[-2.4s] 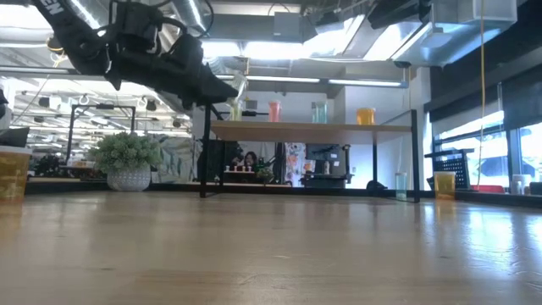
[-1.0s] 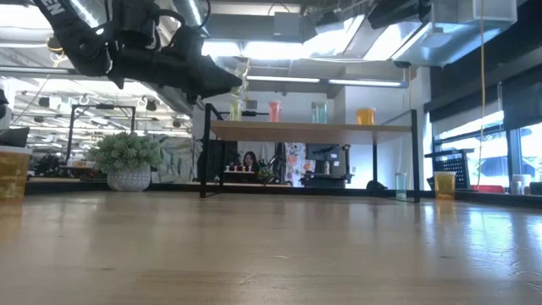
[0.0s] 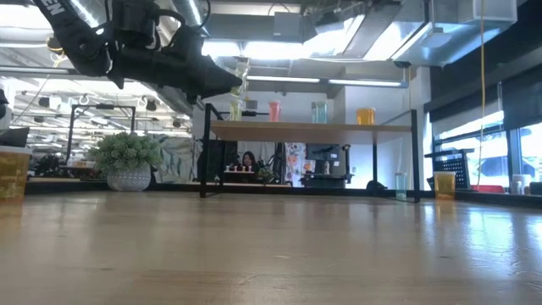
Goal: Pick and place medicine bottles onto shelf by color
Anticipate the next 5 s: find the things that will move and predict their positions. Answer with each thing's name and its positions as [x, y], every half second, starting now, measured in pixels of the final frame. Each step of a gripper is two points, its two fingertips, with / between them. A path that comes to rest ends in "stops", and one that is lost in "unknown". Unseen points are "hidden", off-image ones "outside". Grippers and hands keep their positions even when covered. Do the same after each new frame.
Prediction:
robot's right gripper: outside outside/[282, 4] [251, 33]/[253, 42] [250, 54]/[253, 62] [249, 55]/[253, 63] [244, 54]/[247, 62] stops

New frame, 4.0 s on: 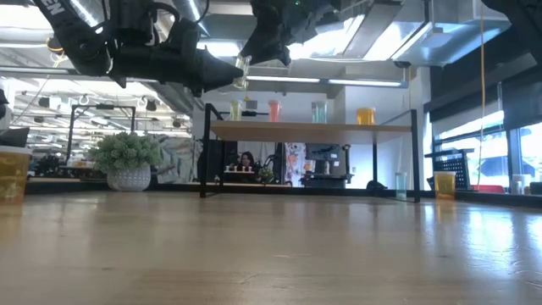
pale yellow medicine bottle: [241, 71] [241, 71] [241, 72] [241, 72] [242, 75] [241, 85] [232, 103] stops
robot's left gripper: [241, 76]/[241, 73] [240, 77]/[241, 74] [240, 79]/[241, 74] [238, 91]/[240, 88] [225, 100]/[230, 98] [207, 75]/[212, 73] [201, 69]/[207, 67] stops
robot's right gripper: [242, 56]/[245, 64] [242, 56]/[245, 64] [242, 56]/[245, 64] [243, 57]/[246, 65] [244, 59]/[248, 66] [240, 71]/[243, 78] [232, 94]/[235, 99] [232, 95]/[235, 100] [233, 97]/[237, 101] stops

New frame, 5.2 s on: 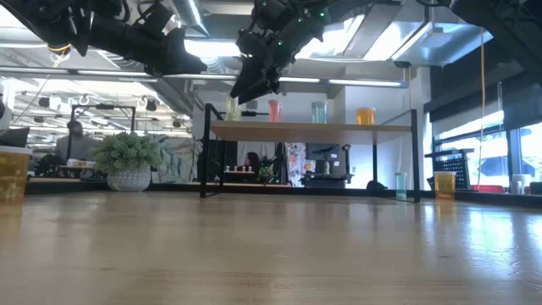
robot's left gripper: [201, 69]/[207, 67] [201, 69]/[207, 67] [202, 69]/[207, 67] [202, 58]/[207, 55] [180, 52]/[183, 47] [130, 52]/[130, 39] [43, 25]/[39, 0] outside outside outside outside
robot's right gripper: [232, 97]/[238, 103] [232, 92]/[238, 98] [240, 83]/[246, 89] [249, 47]/[254, 55] [289, 28]/[293, 35] outside/[328, 1] outside outside outside outside outside

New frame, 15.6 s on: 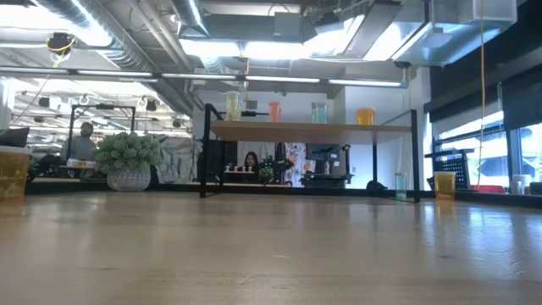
pink medicine bottle: hidden hidden hidden [206, 2] [240, 25] [263, 71] [271, 97] [266, 97] [269, 100] [273, 103] [268, 105]
robot's left gripper: outside outside outside outside [242, 23]/[242, 17] [263, 66]/[263, 61] [271, 91]/[271, 89] [266, 93]/[266, 90] [270, 92]/[270, 89] [274, 96]/[274, 94] [271, 98]/[272, 96]

